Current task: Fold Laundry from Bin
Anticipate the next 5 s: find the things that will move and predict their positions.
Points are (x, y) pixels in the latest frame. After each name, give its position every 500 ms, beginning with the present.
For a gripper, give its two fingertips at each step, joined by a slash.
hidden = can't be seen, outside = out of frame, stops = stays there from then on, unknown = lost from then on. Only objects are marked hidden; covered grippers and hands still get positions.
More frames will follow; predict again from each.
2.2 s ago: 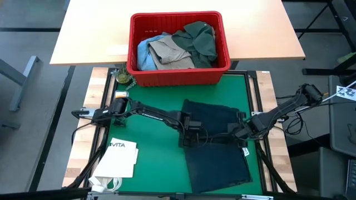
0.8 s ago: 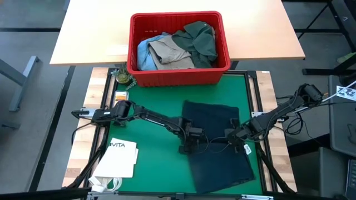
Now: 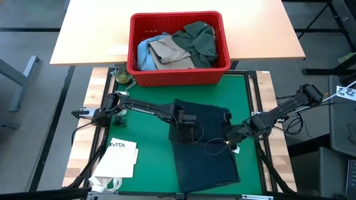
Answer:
left gripper: (190, 133)/(190, 136) (188, 122)/(190, 123) (187, 119)/(190, 118) (186, 119)/(189, 119) (186, 118)/(190, 117) (186, 115)/(192, 113) (184, 113)/(190, 111) (184, 114)/(189, 112) (184, 121)/(189, 120) (187, 120)/(192, 119) (189, 137)/(194, 135)
right gripper: (223, 138)/(224, 141) (224, 128)/(225, 130) (225, 123)/(227, 124) (228, 121)/(230, 122) (224, 118)/(228, 119) (220, 116)/(225, 118) (222, 118)/(225, 120) (222, 119)/(225, 120) (222, 119)/(225, 120) (222, 116)/(226, 117) (226, 129)/(229, 131)

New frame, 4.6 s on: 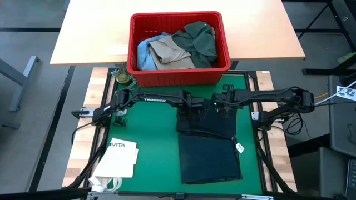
dark blue jeans: (208, 140) (208, 140) (208, 140) (208, 140) (208, 140) (208, 140) (208, 140) (207, 138) (201, 132) (199, 129) (199, 129)
left gripper: (187, 119)/(193, 118) (190, 142)/(194, 139) (190, 159)/(194, 156) (188, 173)/(193, 169) (184, 180)/(190, 176) (183, 181)/(189, 177) (184, 180)/(189, 177) (183, 179)/(188, 175) (178, 171)/(183, 168) (176, 169)/(181, 165) (177, 170)/(182, 165)
right gripper: (222, 116)/(226, 117) (227, 132)/(230, 135) (229, 146)/(232, 150) (229, 155)/(233, 159) (233, 169)/(236, 174) (234, 174)/(237, 179) (233, 175)/(235, 179) (229, 175)/(231, 177) (220, 171)/(222, 173) (216, 169)/(218, 171) (216, 169)/(218, 171)

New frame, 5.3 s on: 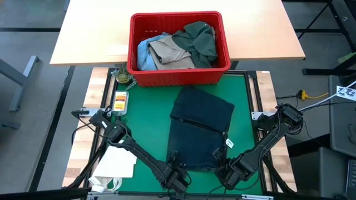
dark blue jeans: (199, 129) (199, 129) (198, 132) (198, 142) (202, 150) (206, 145) (209, 139) (212, 131) (217, 124) stops
left gripper: (177, 170)/(182, 165) (177, 169)/(181, 165) (178, 170)/(180, 168) (178, 180)/(180, 178) (182, 182)/(184, 181) (190, 165)/(192, 163) (193, 144)/(195, 142) (195, 122)/(197, 121) (202, 116)/(205, 114) stops
right gripper: (216, 169)/(218, 171) (216, 169)/(218, 171) (217, 171)/(219, 173) (223, 180)/(225, 182) (232, 185)/(233, 187) (237, 171)/(238, 173) (239, 150)/(240, 152) (240, 127)/(241, 129) (238, 118)/(239, 120) stops

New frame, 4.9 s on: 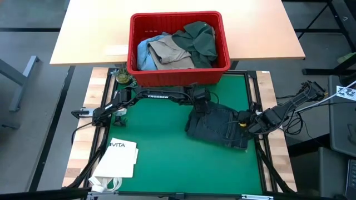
dark blue jeans: (217, 125) (218, 126) (219, 126) (219, 126) (219, 126) (219, 126) (218, 127) (219, 128) (220, 131) (222, 133) (222, 133)
left gripper: (202, 115)/(205, 114) (202, 114)/(208, 113) (201, 114)/(208, 112) (199, 125)/(202, 126) (198, 130)/(200, 133) (199, 132)/(200, 136) (199, 133)/(200, 136) (196, 134)/(197, 136) (197, 139)/(198, 141) (200, 144)/(200, 147) (200, 144)/(200, 148)
right gripper: (236, 119)/(237, 122) (239, 118)/(240, 124) (243, 117)/(244, 122) (231, 133)/(234, 137) (225, 140)/(228, 144) (226, 141)/(228, 144) (226, 142)/(228, 144) (225, 142)/(227, 144) (226, 143)/(228, 146) stops

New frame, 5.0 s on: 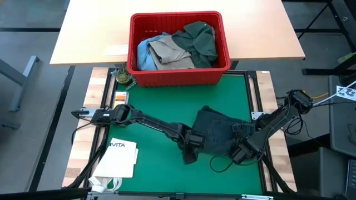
left gripper: (200, 144)/(200, 148) (201, 143)/(202, 146) (201, 140)/(202, 142) (202, 140)/(203, 142) (201, 140)/(202, 142) (198, 140)/(199, 142) (196, 141)/(196, 143) (194, 144)/(194, 146) (192, 146)/(192, 148) (192, 147)/(191, 150) (197, 149)/(196, 154)
right gripper: (228, 145)/(229, 147) (228, 145)/(229, 147) (228, 145)/(229, 147) (228, 145)/(229, 147) (227, 146)/(229, 148) (226, 146)/(228, 148) (227, 148)/(228, 150) (228, 151)/(229, 154) (229, 155)/(230, 157) (229, 157)/(232, 160) (230, 158)/(233, 162)

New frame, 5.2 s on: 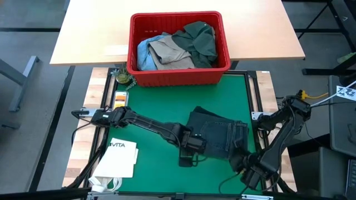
left gripper: (201, 150)/(200, 156) (197, 149)/(196, 154) (197, 150)/(196, 152) (202, 143)/(202, 145) (199, 130)/(201, 131) (201, 126)/(203, 127) (203, 123)/(206, 123) (204, 122)/(208, 122) stops
right gripper: (230, 158)/(234, 163) (226, 152)/(229, 157) (226, 153)/(228, 155) (234, 152)/(236, 154) (230, 142)/(232, 144) (230, 142)/(232, 144) (229, 142)/(231, 144) (226, 140)/(229, 144) stops

